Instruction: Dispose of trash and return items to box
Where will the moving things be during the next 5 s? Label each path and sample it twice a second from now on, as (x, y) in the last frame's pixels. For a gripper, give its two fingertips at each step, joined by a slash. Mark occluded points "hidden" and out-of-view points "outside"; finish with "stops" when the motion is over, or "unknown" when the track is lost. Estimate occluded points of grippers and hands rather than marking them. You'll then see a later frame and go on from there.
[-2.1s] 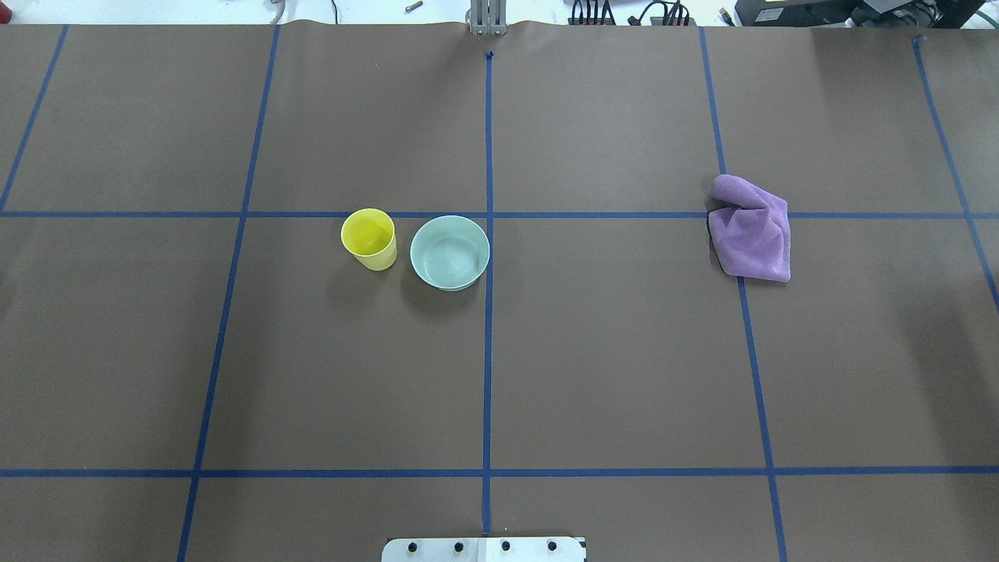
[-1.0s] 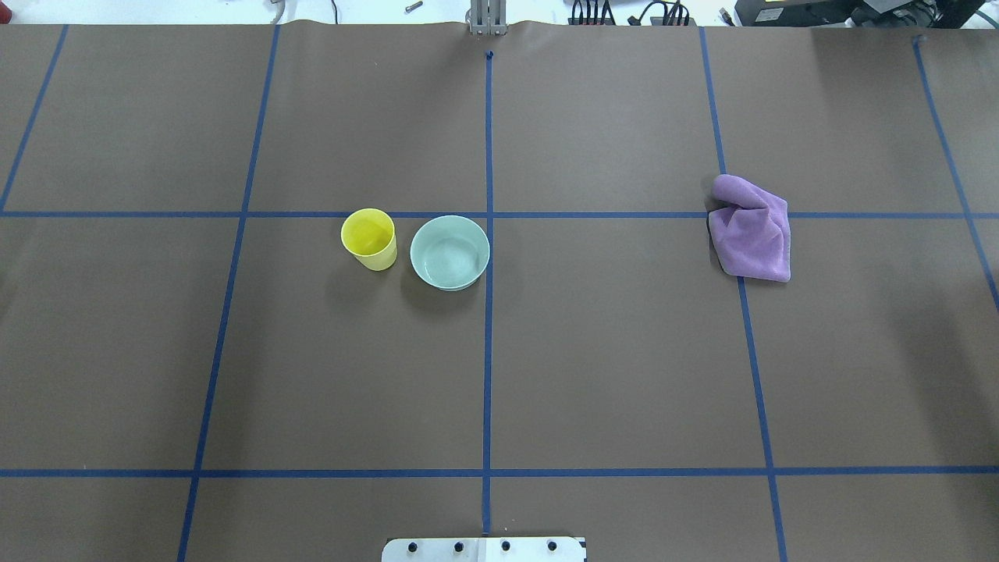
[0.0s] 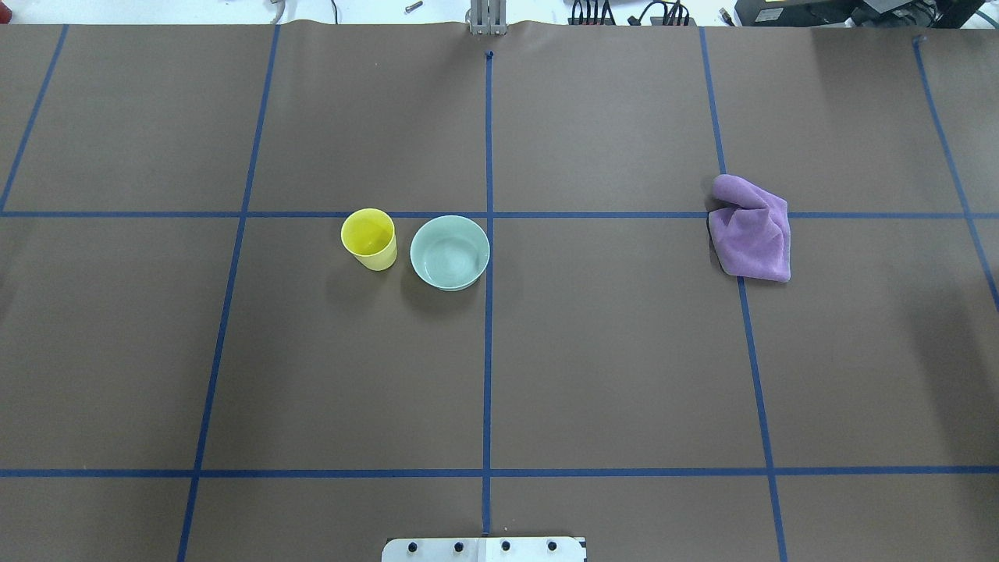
left gripper: outside outside (254, 159)/(251, 170) (340, 184)/(335, 194) (374, 202)/(369, 212) (371, 213)/(366, 223) outside outside outside outside outside

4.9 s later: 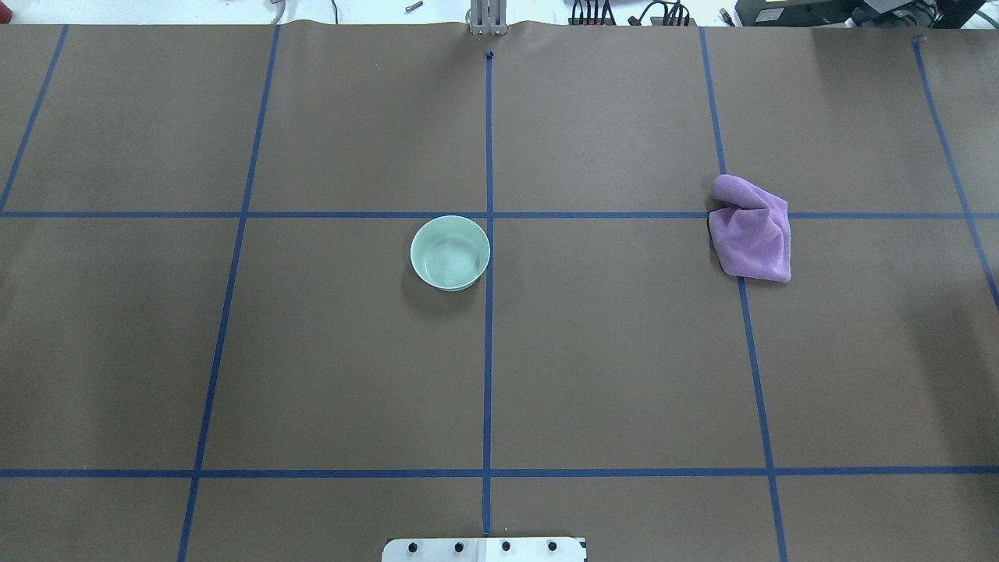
left gripper: outside outside outside outside outside (80, 137)/(77, 148) (213, 175)/(210, 188) (302, 202)/(297, 214) (386, 227)/(379, 238) (437, 237)/(430, 247) (437, 224)/(431, 231)

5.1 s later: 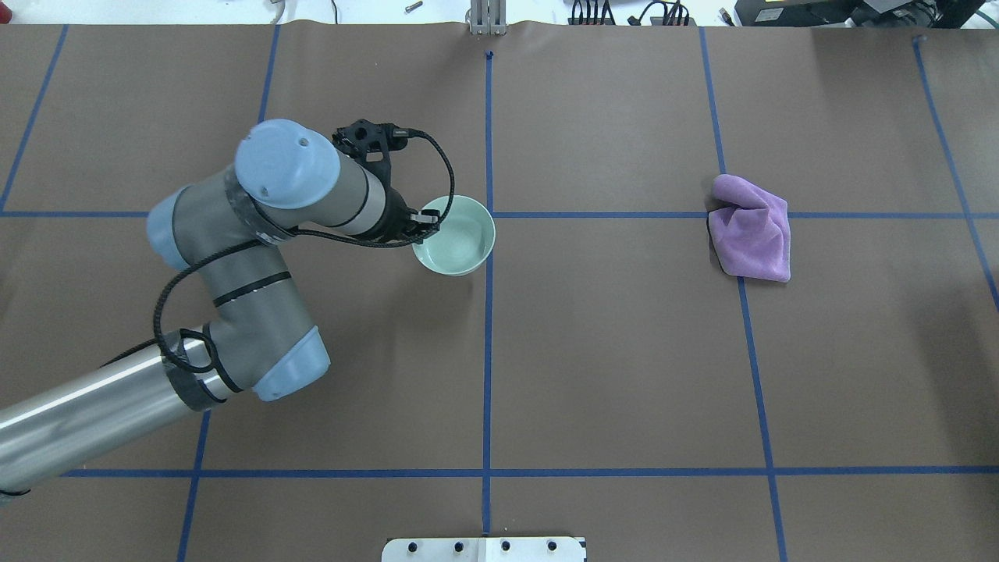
pale green bowl: (454, 236) (283, 171) (56, 116) hidden hidden hidden hidden hidden hidden hidden hidden
left gripper: (437, 220)/(431, 226) (253, 149)/(249, 157) (25, 98)/(20, 108) outside outside outside outside outside outside outside outside

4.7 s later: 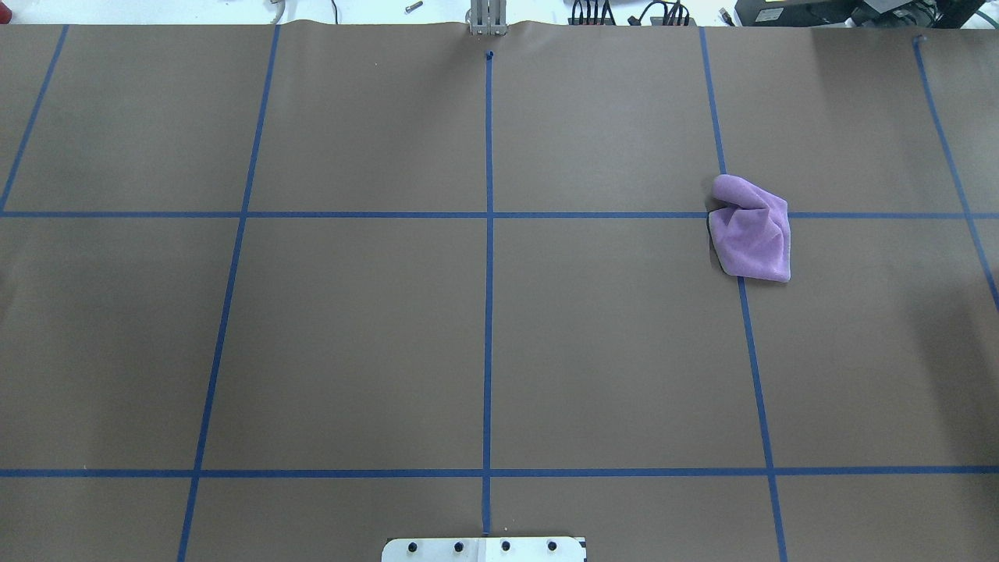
right gripper: outside outside outside outside outside (912, 151)/(913, 162) (825, 152)/(827, 166) (744, 163)/(746, 180) (739, 188)/(742, 206) stops

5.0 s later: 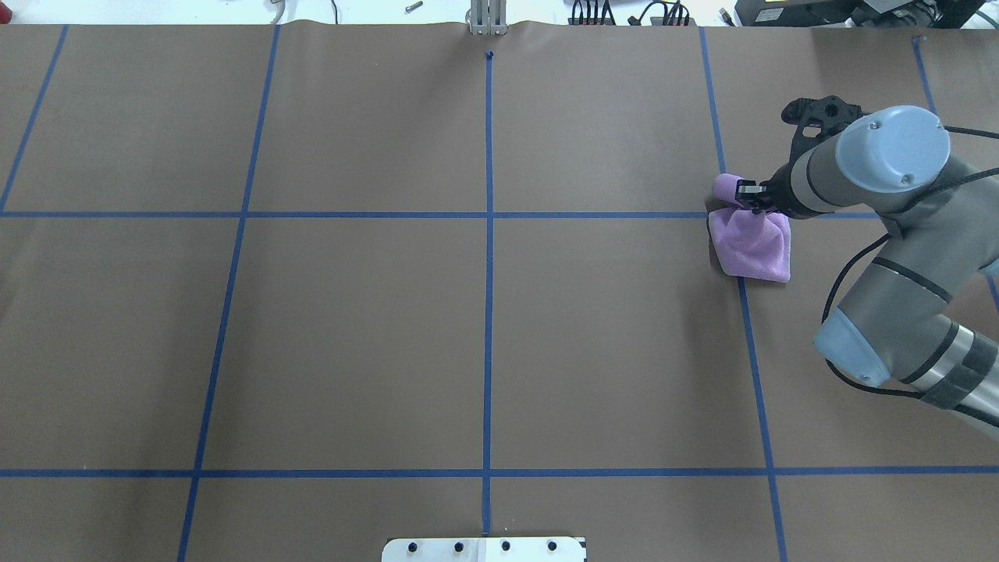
purple cloth: (751, 231) (759, 223) (848, 192) hidden hidden hidden hidden hidden hidden hidden hidden
right gripper: (740, 194)/(743, 203) (761, 180)/(764, 190) (871, 148)/(876, 159) outside outside outside outside outside outside outside outside

